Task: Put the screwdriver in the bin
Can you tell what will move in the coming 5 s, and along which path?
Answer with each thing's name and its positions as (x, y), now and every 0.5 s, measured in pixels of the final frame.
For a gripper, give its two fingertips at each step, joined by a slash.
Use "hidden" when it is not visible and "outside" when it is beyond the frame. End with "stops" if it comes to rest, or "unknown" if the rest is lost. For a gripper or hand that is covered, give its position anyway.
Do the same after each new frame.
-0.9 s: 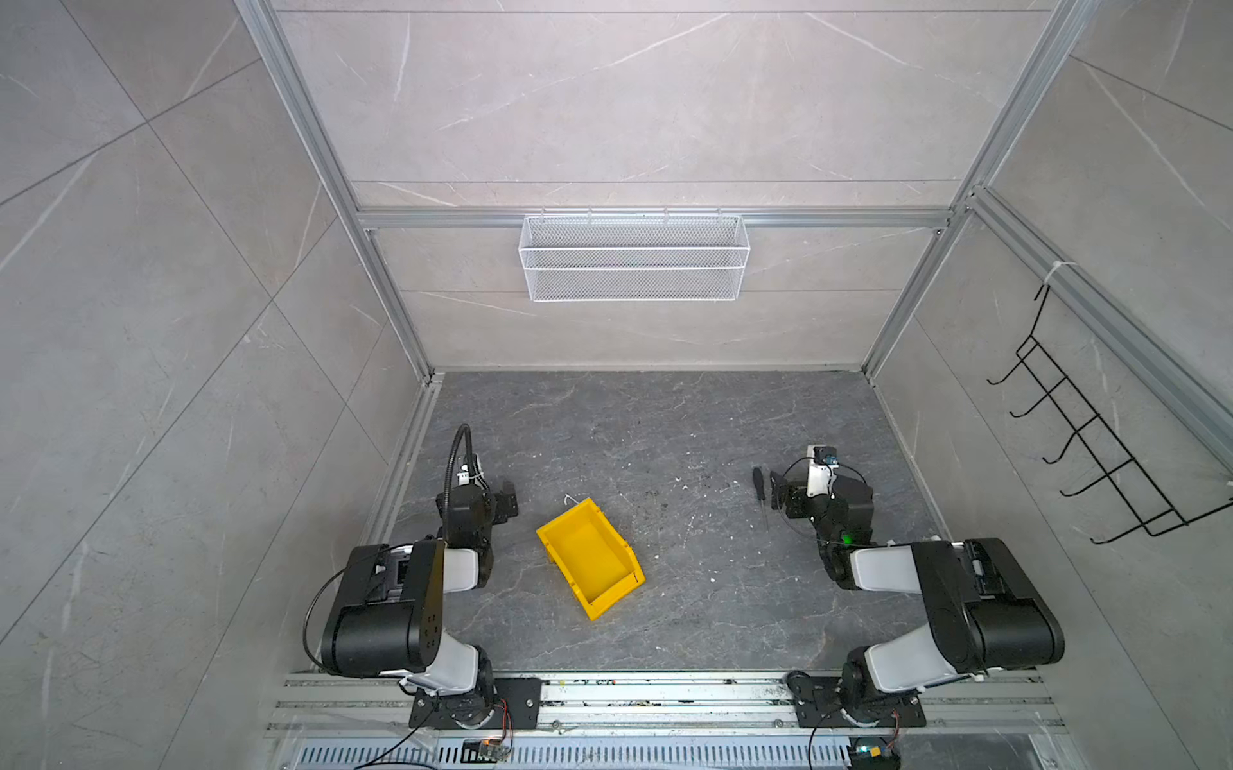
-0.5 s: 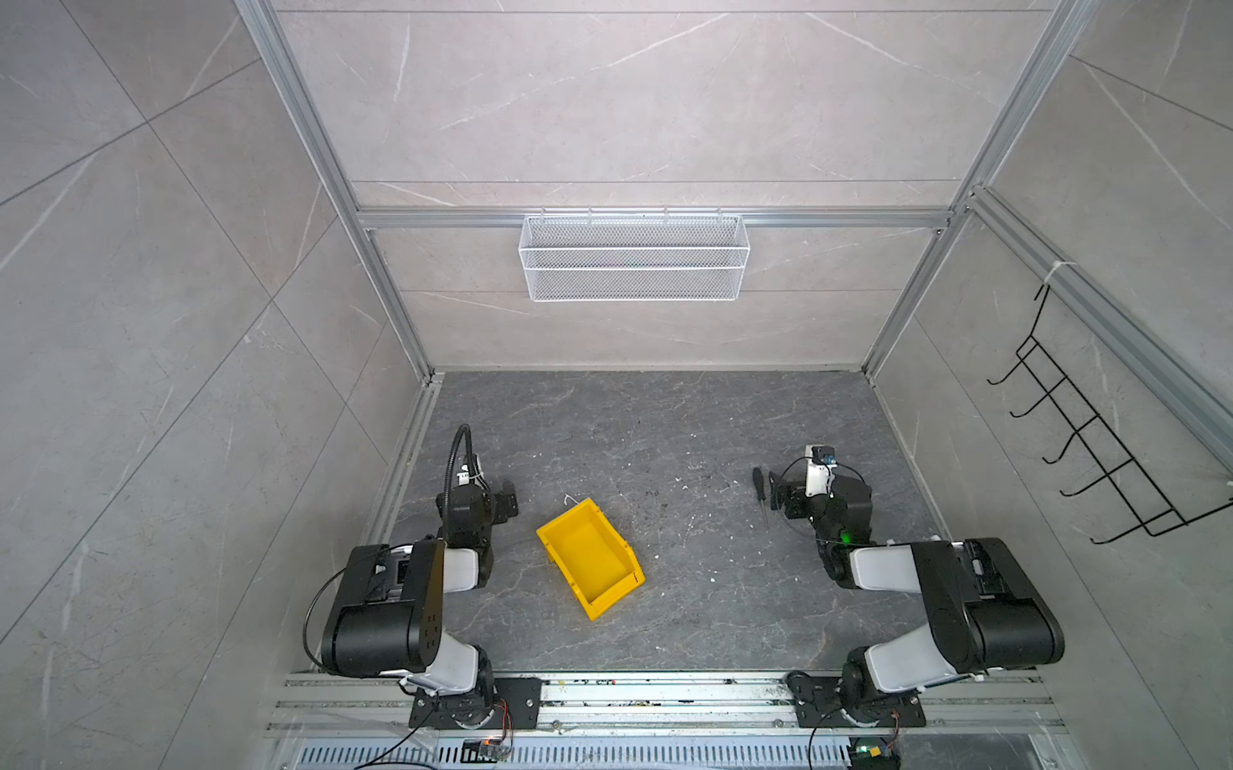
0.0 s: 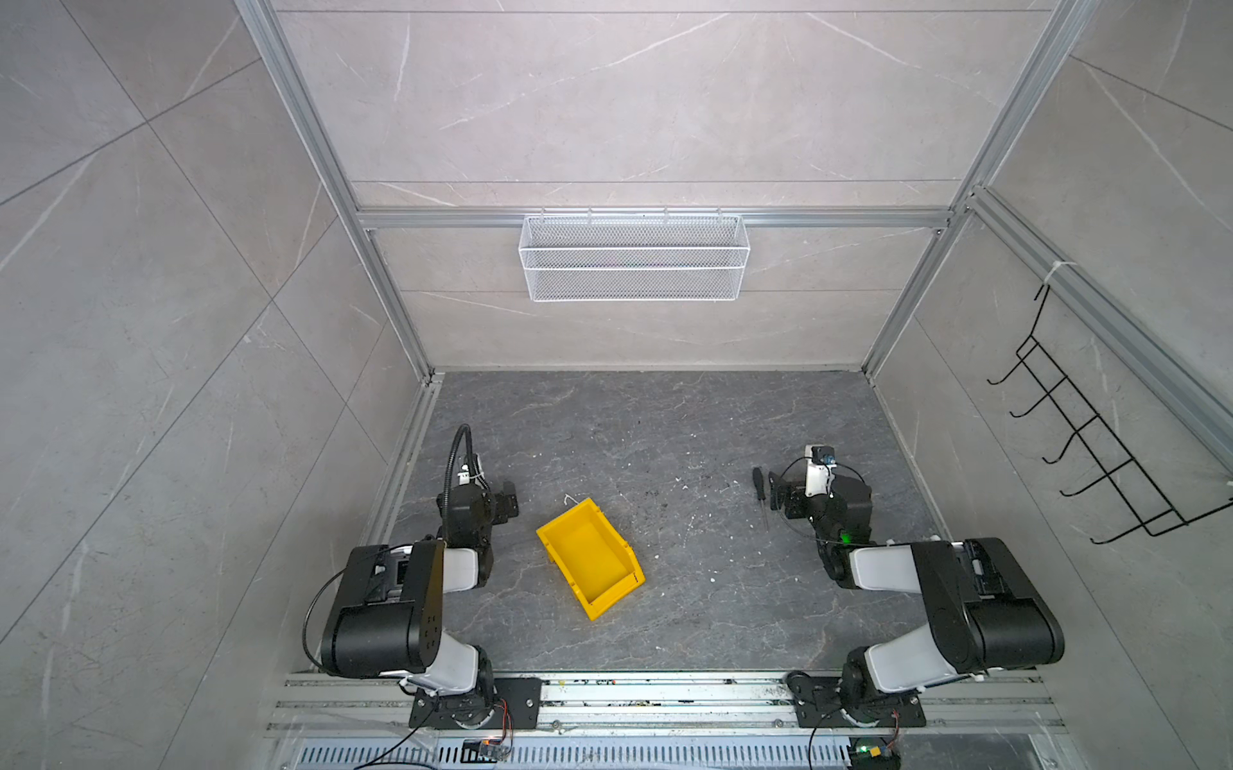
black-handled screwdriver: (761, 495) (761, 495) (761, 495) (761, 495) (761, 495) (761, 495) (756, 489) (750, 481) (732, 481) (662, 510) (619, 535)
left gripper: (512, 485)/(512, 504) (512, 466)/(512, 485) (578, 481)/(571, 500) (642, 516)/(630, 531) (656, 533)/(643, 549) (654, 543)/(639, 558) (650, 550)/(635, 565) (646, 555)/(631, 571) (636, 565)/(621, 581) (599, 589)/(585, 606) (578, 603)/(564, 621)
right gripper: (773, 474)/(774, 504) (780, 460)/(782, 495) (771, 460)/(778, 492) (753, 469)/(756, 496) (744, 467)/(744, 493) (744, 474)/(744, 493) (741, 471)/(742, 487) (738, 466)/(741, 481) (722, 467)/(726, 481) (651, 494)/(658, 507) (606, 519)/(615, 532)

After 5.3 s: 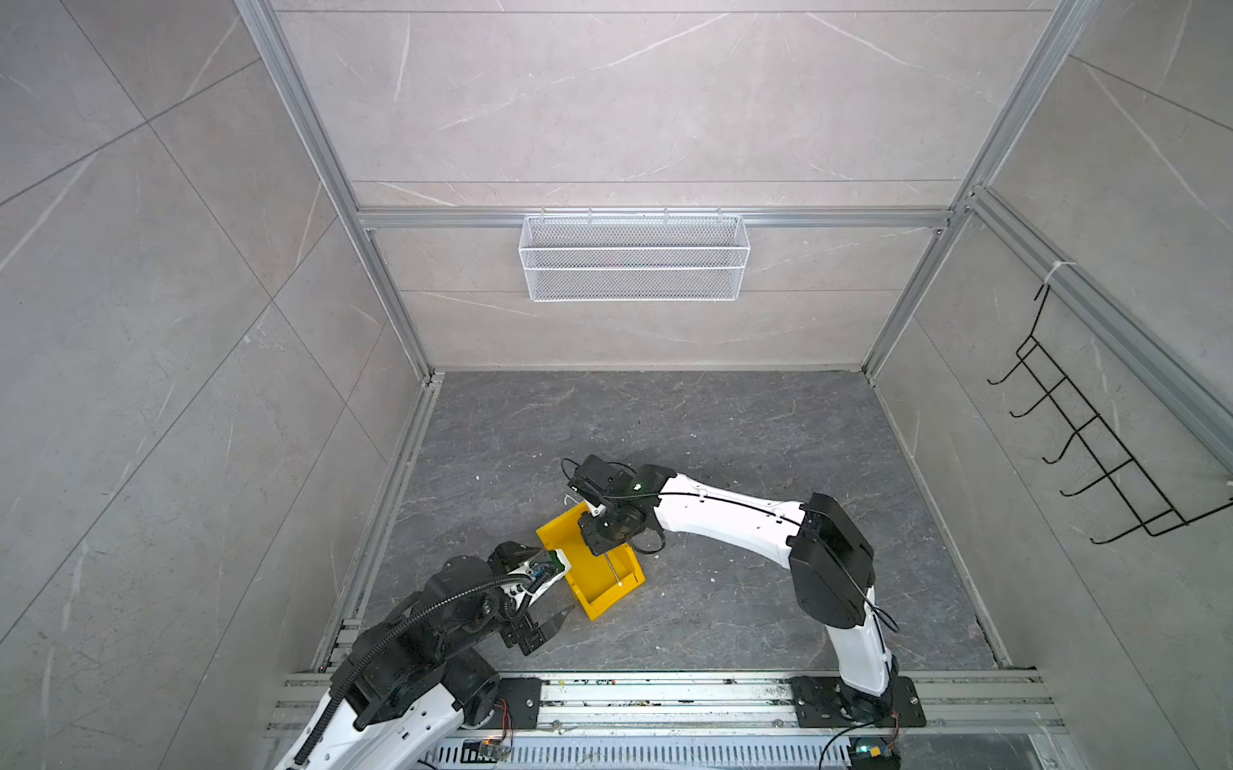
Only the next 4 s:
left gripper: (572, 606)/(557, 626) (572, 606)/(557, 626) (572, 606)/(556, 625) (575, 595)/(560, 614) (589, 551)/(578, 570) (556, 502)/(552, 522) (516, 488)/(516, 507) stops
right gripper: (589, 533)/(599, 547) (581, 534)/(591, 548) (574, 533)/(585, 548) (584, 514)/(595, 539) (647, 470)/(654, 500) (719, 456)/(721, 484) (768, 470)/(766, 497) stops

